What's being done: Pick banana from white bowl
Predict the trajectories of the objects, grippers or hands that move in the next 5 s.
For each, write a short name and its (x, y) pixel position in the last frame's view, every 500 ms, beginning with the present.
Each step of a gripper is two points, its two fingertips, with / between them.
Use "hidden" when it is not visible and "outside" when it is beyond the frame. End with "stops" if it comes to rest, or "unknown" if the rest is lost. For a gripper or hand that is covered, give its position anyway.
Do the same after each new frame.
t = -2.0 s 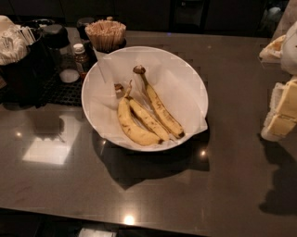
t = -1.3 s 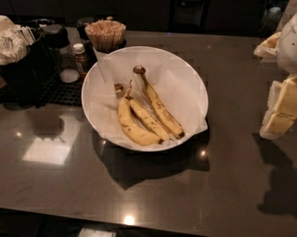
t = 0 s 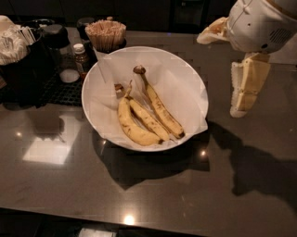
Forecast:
robot gripper: (198, 40)/(235, 114) (193, 42)/(230, 116) (172, 49)/(211, 122) (153, 56)/(194, 127) (145, 66)/(183, 130) (145, 69)/(176, 128) (139, 68)/(167, 124) (150, 65)/(171, 124) (162, 65)/(177, 124) (151, 71)/(171, 127) (141, 78)/(165, 131)

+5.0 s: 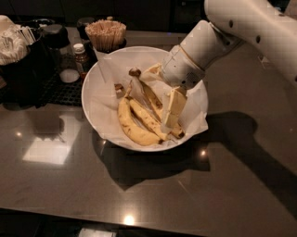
robot gripper: (141, 78)/(165, 131) (151, 78)/(171, 130) (164, 74)/(178, 127) (158, 70)/(175, 126) (147, 70)/(168, 127) (146, 79)/(161, 122) (145, 80)/(161, 123) (147, 79)/(158, 125) (149, 74)/(159, 129) (151, 74)/(154, 126) (155, 80)/(147, 121)

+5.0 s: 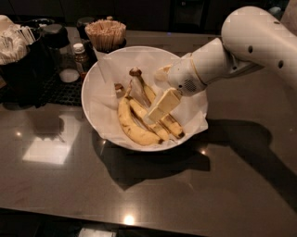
robot gripper: (155, 80)/(147, 121) (152, 80)/(145, 119) (148, 85)/(143, 113) (146, 89)/(143, 101) (145, 92)/(143, 97) (151, 83)/(145, 105) (156, 74)/(146, 113) (154, 73)/(141, 110) (153, 72)/(135, 107) (149, 76)/(132, 107) (149, 74)/(133, 109)

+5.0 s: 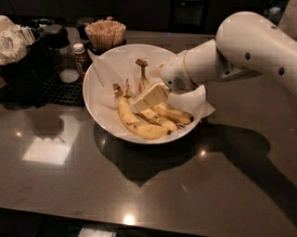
robot gripper: (149, 74)/(133, 109) (149, 74)/(131, 108) (147, 75)/(129, 106) (144, 80)/(130, 103) (142, 84)/(132, 99) (141, 86)/(135, 95) (144, 83)/(142, 88) (144, 83)/(142, 88) (144, 83)/(142, 88) (147, 82)/(142, 91) (151, 80)/(144, 94)

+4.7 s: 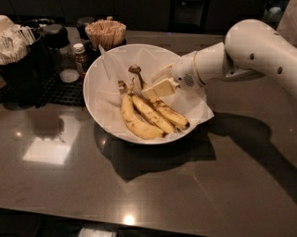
robot gripper: (149, 81)/(143, 93) (151, 79)/(144, 94) (152, 79)/(145, 93) (150, 82)/(144, 98) (147, 85)/(142, 99) (144, 87)/(140, 99) (142, 90)/(138, 98) stops

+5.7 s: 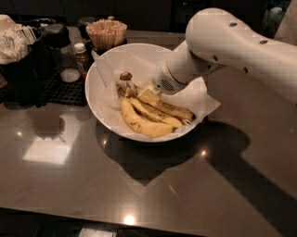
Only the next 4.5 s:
robot gripper: (142, 89)/(138, 97) (143, 88)/(139, 95) (149, 86)/(148, 93) (168, 84)/(168, 90) (176, 80)/(177, 86) (202, 72)/(203, 77) (211, 62)/(211, 68) (203, 57)/(202, 64) (177, 63)/(178, 70) (151, 69)/(153, 76)

